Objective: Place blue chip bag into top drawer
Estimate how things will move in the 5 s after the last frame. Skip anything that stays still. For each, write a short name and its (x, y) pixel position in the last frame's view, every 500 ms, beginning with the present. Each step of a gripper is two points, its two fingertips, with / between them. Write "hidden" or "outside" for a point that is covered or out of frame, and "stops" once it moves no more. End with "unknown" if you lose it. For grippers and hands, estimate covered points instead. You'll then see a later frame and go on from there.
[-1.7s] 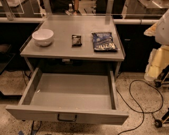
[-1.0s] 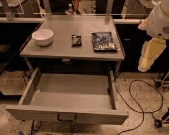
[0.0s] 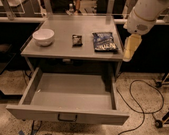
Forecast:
robot gripper with yellow fingers: (126, 60)/(124, 27) (122, 57)/(121, 26) (118, 54)/(117, 26) (115, 52)/(114, 26) (111, 51)/(111, 27) (111, 51)/(111, 28) (112, 51)/(111, 29) (111, 52)/(111, 30) (111, 53)/(111, 32) (110, 52)/(111, 33) (110, 50)/(110, 36)

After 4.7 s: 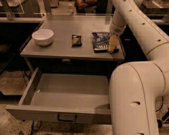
blue chip bag: (104, 42) (105, 41) (105, 40) (106, 38) (107, 32) (108, 31) (107, 40) (106, 47) (104, 48) (102, 54) (100, 58)
robot gripper with yellow fingers: (110, 52)/(110, 34) (110, 49)/(110, 37) (110, 46)/(110, 40) (111, 43)/(111, 41) (113, 38)/(113, 36) (115, 38)/(114, 36) (114, 47)/(113, 45) (113, 53)/(112, 51) (111, 55)/(111, 52) (109, 61)/(108, 59) (107, 66)/(106, 64)

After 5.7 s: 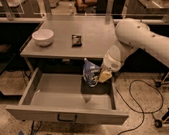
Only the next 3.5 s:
blue chip bag: (93, 74) (90, 80) (90, 85) (90, 92) (91, 96) (92, 97) stops
robot gripper with yellow fingers: (100, 81)/(99, 79) (96, 88)/(96, 86) (95, 92)/(95, 90) (95, 99)/(95, 97) (96, 102)/(96, 100) (96, 104)/(96, 102) stops

